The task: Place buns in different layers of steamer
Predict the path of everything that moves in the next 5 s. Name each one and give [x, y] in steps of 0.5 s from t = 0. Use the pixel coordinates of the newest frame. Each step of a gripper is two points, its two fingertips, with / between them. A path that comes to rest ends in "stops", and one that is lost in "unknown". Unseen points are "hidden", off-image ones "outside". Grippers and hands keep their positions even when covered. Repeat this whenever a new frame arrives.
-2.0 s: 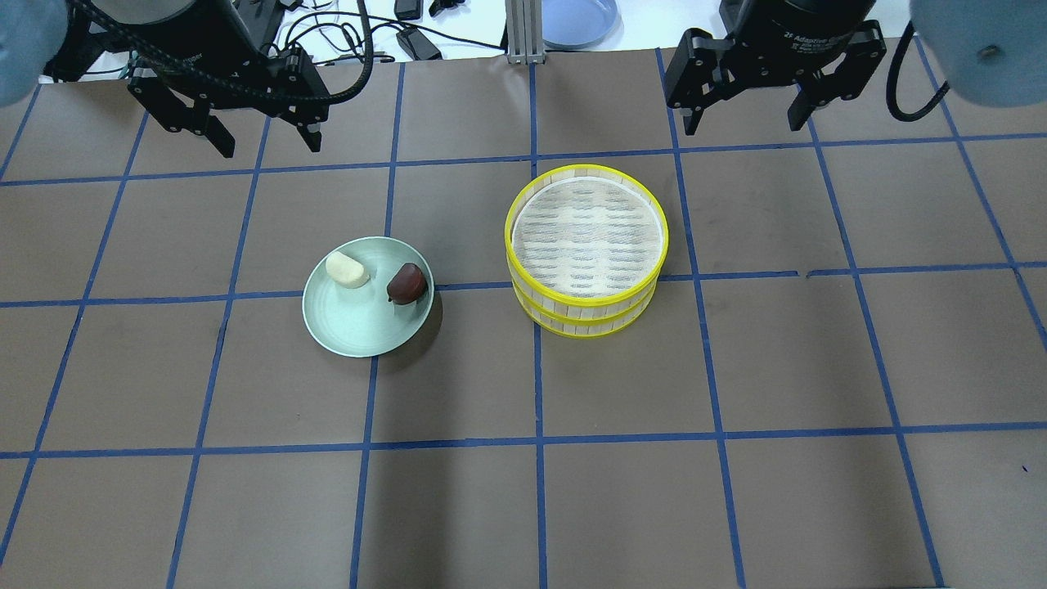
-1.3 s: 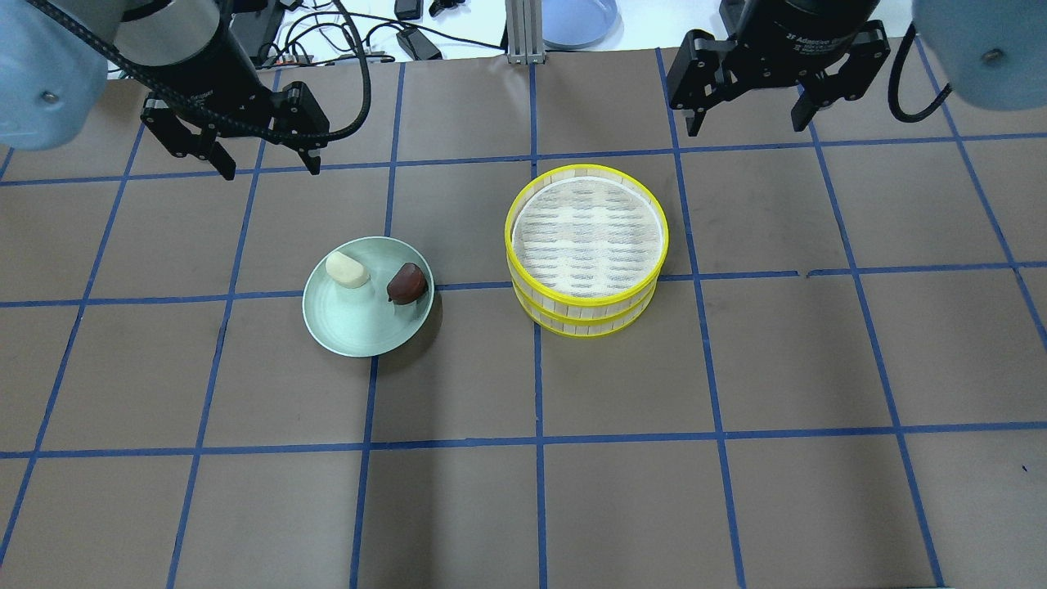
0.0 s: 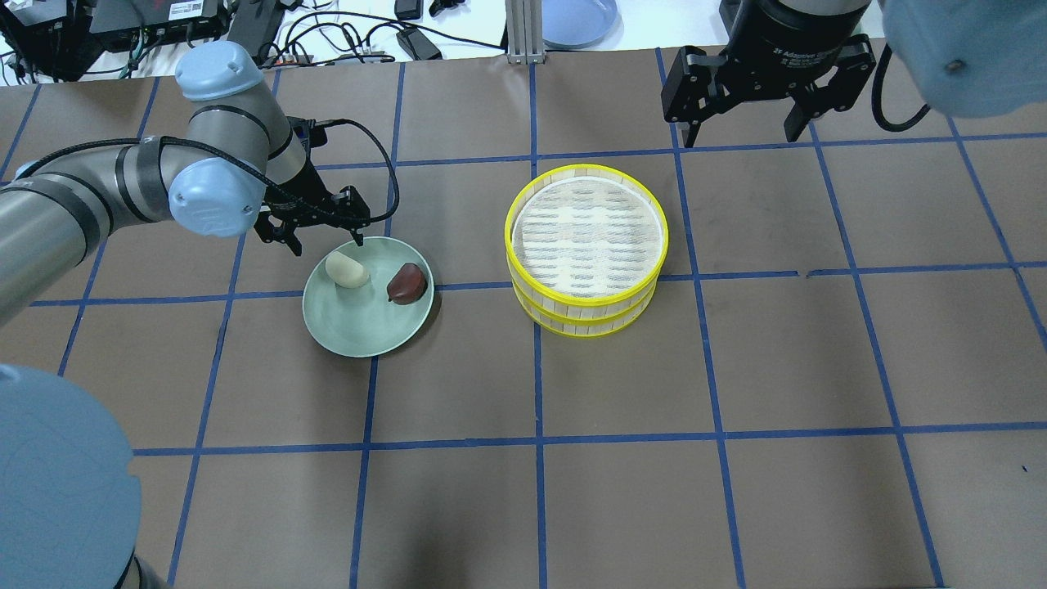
white bun: [345, 268] [345, 268] [345, 268] [345, 268] [350, 272] [353, 275] [350, 272] [343, 252] [375, 238] [464, 248] [553, 257]
yellow-rimmed steamer tray: [586, 242] [586, 242] [586, 242] [586, 242] [586, 242] [586, 242] [590, 253] [605, 247] [639, 231] [687, 228] [736, 225]
robot's left gripper: [302, 252]/[359, 243] [313, 262]/[366, 252] [318, 266]/[368, 256] [324, 269]/[371, 259] [338, 270]/[363, 265] [349, 269]/[353, 268] [346, 269]/[351, 268] [340, 245]/[345, 244] [342, 214]/[346, 213] [451, 224]/[455, 223] [552, 247]/[556, 245]
robot's right gripper: [690, 140]/[783, 135] [688, 144]/[780, 140] [690, 147]/[782, 142] [689, 154]/[782, 149] [674, 189]/[756, 184] [645, 241]/[708, 237] [661, 252]/[680, 251] [669, 243]/[676, 243] [746, 210]/[753, 210] [818, 207]/[824, 207] [817, 213]/[824, 213]

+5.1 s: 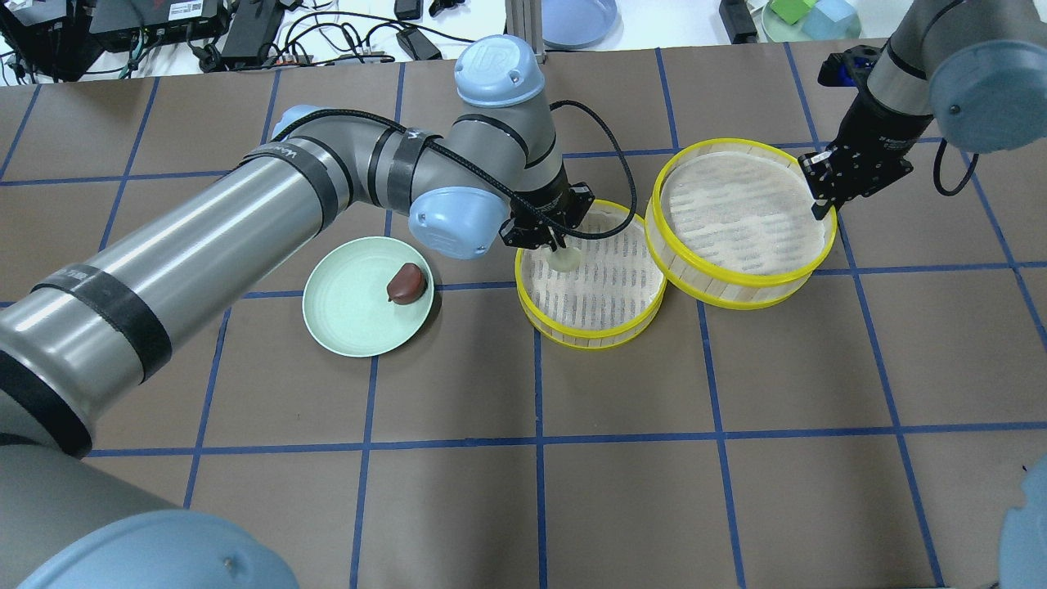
white bun: [563, 259] [558, 268] [542, 278] [542, 278] [542, 278] hidden hidden hidden hidden hidden hidden
dark brown bun: [407, 283] [407, 283] [407, 283] [407, 283] [407, 283] [407, 283] [407, 283] [406, 285] [403, 284] [394, 271] [388, 243]
yellow-rimmed steamer tray: [741, 224] [740, 224] [735, 223] [712, 224] [642, 232] [602, 243] [595, 249] stops
robot's left gripper: [554, 248]/[558, 246] [551, 262]/[574, 249] [540, 263]/[581, 240] [504, 240]/[551, 219] [396, 244]/[445, 235] [371, 282]/[419, 277] [375, 286]/[421, 280] [378, 288]/[422, 282] [389, 285]/[413, 282] [395, 275]/[400, 274] [379, 245]/[383, 244]
robot's right gripper: [817, 213]/[823, 213] [816, 214]/[822, 214] [813, 213]/[819, 213] [790, 215]/[796, 215] [720, 225]/[726, 225] [677, 233]/[683, 233] [668, 239]/[674, 239] [668, 246]/[674, 245] [662, 257]/[677, 255] [631, 250]/[684, 245] [651, 170]/[729, 164]

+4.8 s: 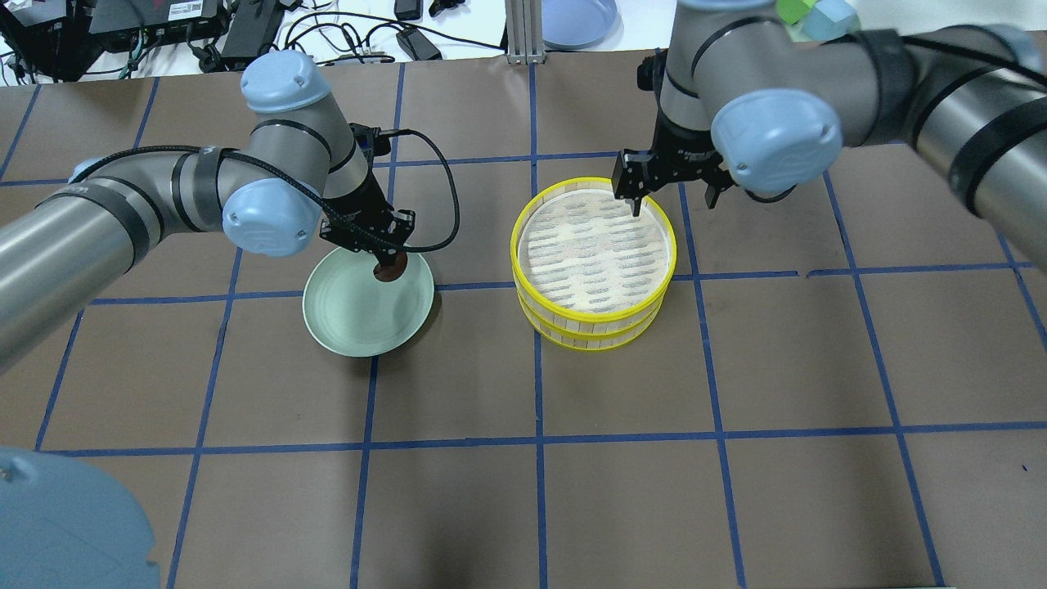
dark brown bun: [389, 263] [386, 219] [417, 194] [519, 214] [552, 227] [534, 249] stops
robot's left gripper: [388, 262]/[392, 261] [370, 213]/[375, 213] [412, 187]/[417, 186] [519, 207]/[524, 205] [550, 222]/[565, 215] [534, 232]/[584, 208] [471, 204]/[538, 183] [336, 164]/[410, 154] [233, 151]/[318, 141] [212, 159]/[301, 151] [207, 174]/[297, 170]
robot's right gripper: [637, 212]/[704, 205] [668, 150]/[756, 143] [689, 154]/[783, 146] [700, 159]/[795, 153] stops

